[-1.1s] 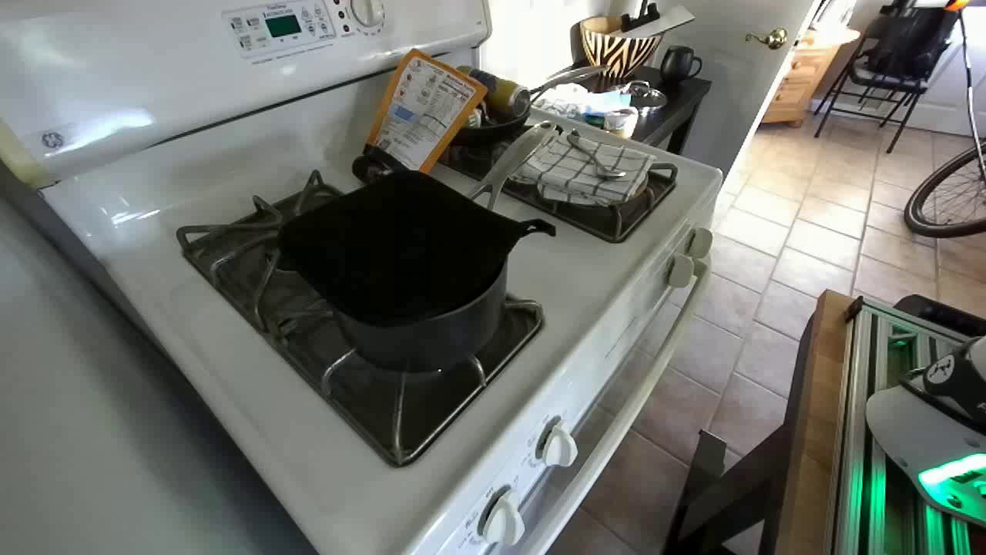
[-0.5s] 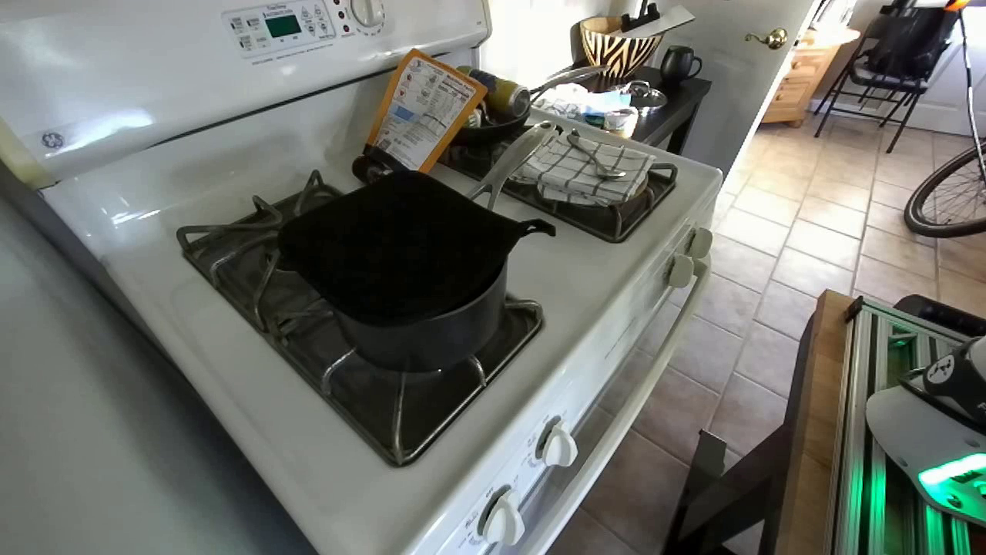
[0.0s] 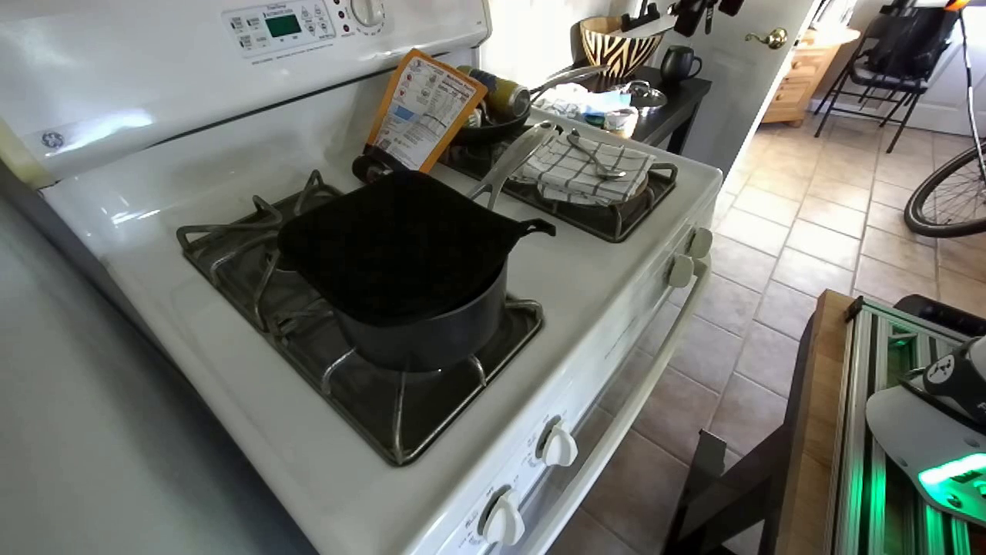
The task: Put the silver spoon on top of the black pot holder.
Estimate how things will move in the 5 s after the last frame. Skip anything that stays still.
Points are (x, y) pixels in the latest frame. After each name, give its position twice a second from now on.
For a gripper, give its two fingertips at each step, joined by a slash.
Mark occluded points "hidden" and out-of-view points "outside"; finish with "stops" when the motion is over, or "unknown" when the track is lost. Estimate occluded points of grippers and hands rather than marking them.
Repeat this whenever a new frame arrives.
silver spoon: (596, 159) (596, 159) (596, 159) (596, 159) (596, 159) (596, 159) (596, 159) (599, 154) (599, 124) (591, 78) (523, 68)
gripper: (724, 10)/(684, 31) (721, 31)/(674, 49) (680, 56)/(630, 58) (659, 116)/(610, 119) (656, 125)/(606, 128) (626, 145)/(595, 147) (606, 151)/(573, 155) (596, 165)/(593, 165) (609, 130)/(605, 131) (600, 89)/(596, 90) (525, 82)/(521, 83)

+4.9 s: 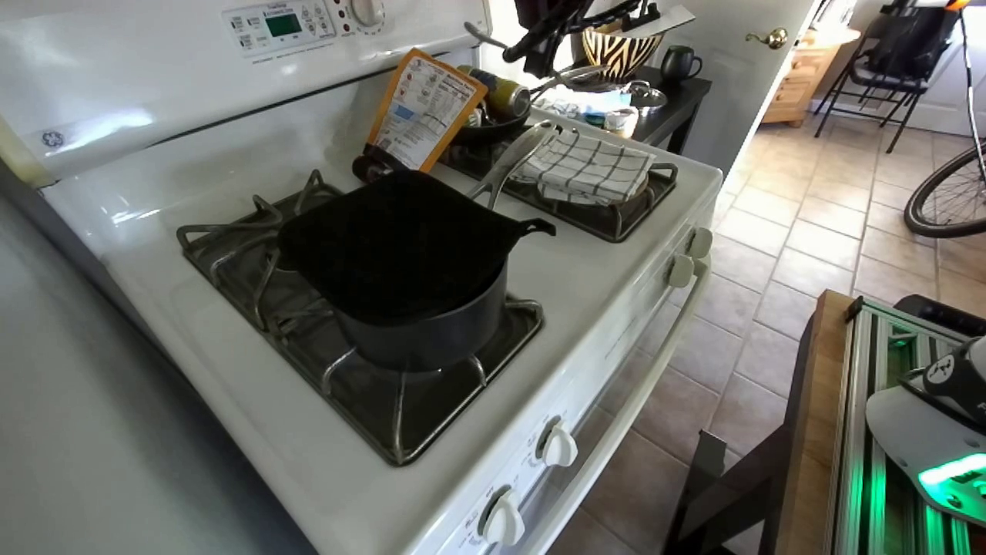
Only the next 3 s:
silver spoon: (530, 54) (478, 157) (456, 174) (432, 183) (408, 209) (404, 234) (404, 234)
gripper: (536, 74)/(533, 75) (481, 169)/(479, 172) (468, 188)/(468, 192) (441, 190)/(441, 194) (417, 205)/(415, 213) (419, 150)/(403, 191) (486, 1)/(445, 33)

